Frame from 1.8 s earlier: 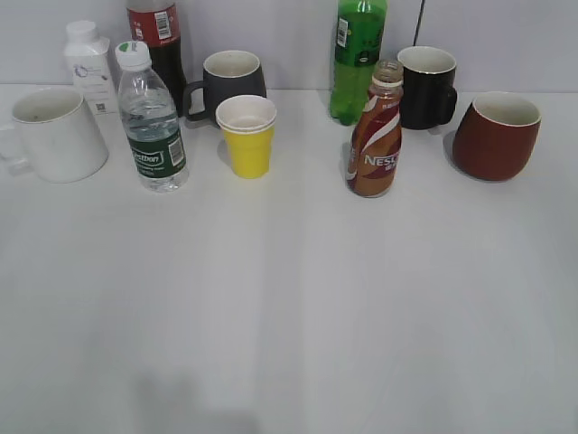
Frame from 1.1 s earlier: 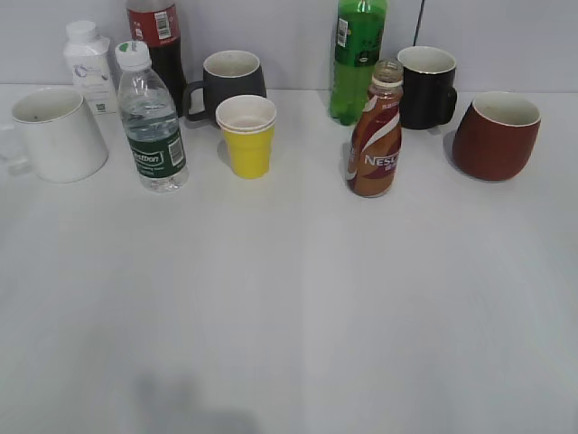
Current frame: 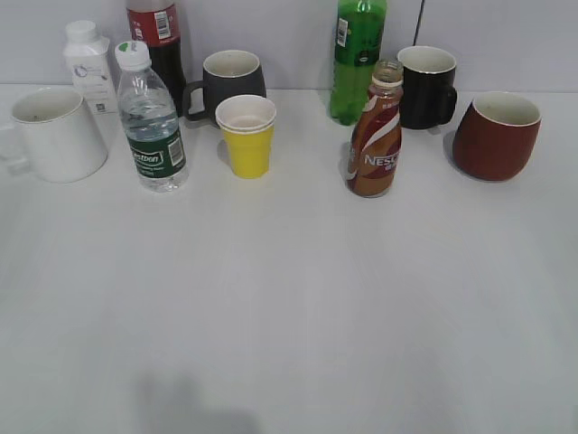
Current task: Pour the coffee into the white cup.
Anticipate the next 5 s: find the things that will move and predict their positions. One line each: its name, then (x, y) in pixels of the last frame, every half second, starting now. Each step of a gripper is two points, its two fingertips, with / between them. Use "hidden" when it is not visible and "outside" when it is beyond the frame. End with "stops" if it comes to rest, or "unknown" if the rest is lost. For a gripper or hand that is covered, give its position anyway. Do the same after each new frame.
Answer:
white mug: (56, 136) (56, 136) (56, 136) (56, 136) (56, 136) (56, 136) (57, 136) (57, 137) (58, 137) (39, 119) (18, 109)
robot's left gripper: outside outside outside outside outside outside/(10, 163) outside/(3, 139) outside/(22, 128) (9, 126)/(14, 126) outside outside

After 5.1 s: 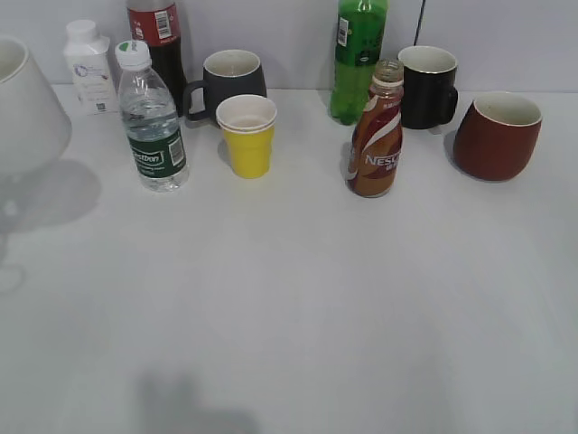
white mug: (13, 107) (58, 148) (149, 213) (174, 219) stops
robot's left gripper: outside (8, 114)/(13, 115) (124, 170)/(128, 171) (150, 169)/(154, 171) stops
robot's right gripper: outside outside outside outside outside outside outside (465, 176)/(510, 156) (393, 168)/(446, 147) (353, 165)/(401, 146) (336, 155)/(377, 141)

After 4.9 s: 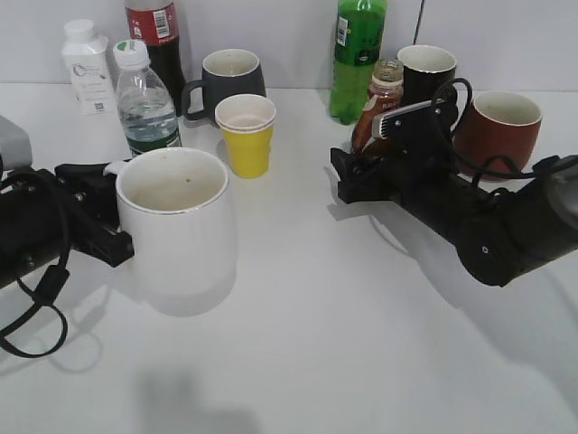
white mug: (176, 222) (176, 222) (176, 222) (178, 225) (180, 229) (183, 238) (186, 247) stops
brown Nescafe coffee bottle: (375, 134) (375, 133) (378, 94) (323, 90) (268, 86) (258, 99) (251, 105) (246, 111) (244, 117) stops
robot's left gripper: (150, 169)/(154, 171) (150, 169)/(154, 171) (150, 169)/(154, 171) (154, 172)/(158, 174) (155, 172)/(159, 175) (161, 177)/(165, 181) (166, 182)/(171, 186) stops
robot's right gripper: (335, 156)/(379, 141) (339, 154)/(374, 141) (335, 129)/(373, 110) (297, 124)/(334, 98) (238, 134)/(271, 97) (244, 143)/(265, 92) (244, 133)/(254, 76) (245, 127)/(247, 69) (246, 127)/(244, 72) (250, 118)/(244, 63) (249, 114)/(243, 60)

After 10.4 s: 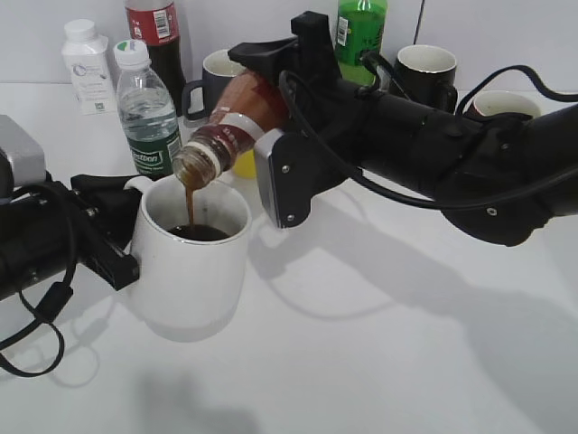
white mug: (188, 251) (188, 251) (188, 251) (188, 251) (188, 251) (188, 251) (181, 238) (158, 205) (99, 176) (60, 148) (38, 122)
brown Nescafe coffee bottle: (242, 118) (241, 118) (241, 118) (241, 119) (244, 112) (250, 104) (266, 87) (285, 67) (290, 61) (307, 58) (326, 60)
robot's left gripper: (166, 184)/(170, 187) (166, 184)/(170, 187) (166, 184)/(170, 187) (166, 184)/(170, 187) (166, 184)/(170, 187) (166, 185)/(170, 188) (158, 178)/(162, 180) (122, 156)/(127, 157) (44, 139)/(49, 140) outside outside
robot's right gripper: (248, 106)/(239, 53) (248, 106)/(239, 52) (248, 105)/(238, 52) (249, 104)/(238, 52) (249, 103)/(241, 49) (245, 105)/(247, 47) (252, 115)/(283, 69) (256, 107)/(293, 69) (260, 100)/(298, 64) (277, 80)/(320, 51) (291, 96)/(334, 78)

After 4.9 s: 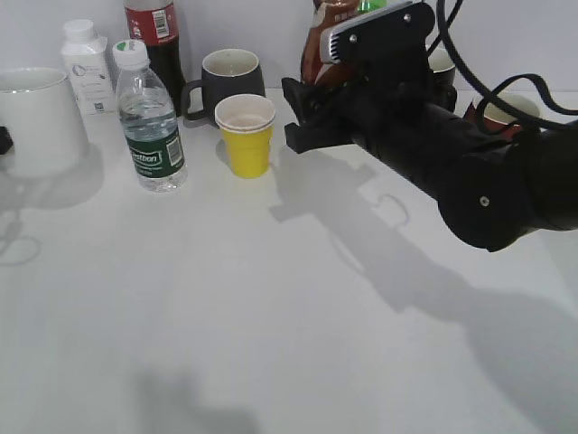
white mug: (35, 123) (53, 118) (73, 118) (80, 121) (79, 123) (82, 117) stops
brown Nescafe coffee bottle: (326, 56) (325, 71) (325, 71) (325, 71) (325, 71) (325, 69) (325, 69) (331, 66) (347, 68) (373, 81) (393, 90)
robot's left gripper: outside (6, 103)/(10, 103) (25, 98)/(29, 98) (31, 99)/(37, 99) (28, 99)/(39, 98) (21, 99)/(43, 98) (21, 105)/(43, 104) (6, 124)/(30, 123) outside/(16, 87) outside/(2, 56) outside
robot's right gripper: (291, 90)/(335, 71) (291, 103)/(334, 85) (291, 103)/(334, 85) (291, 102)/(334, 85) (291, 102)/(334, 84) (291, 101)/(334, 83) (291, 101)/(334, 83) (291, 100)/(334, 83) (318, 92)/(362, 80) (375, 71)/(420, 63) (349, 124)/(388, 113)

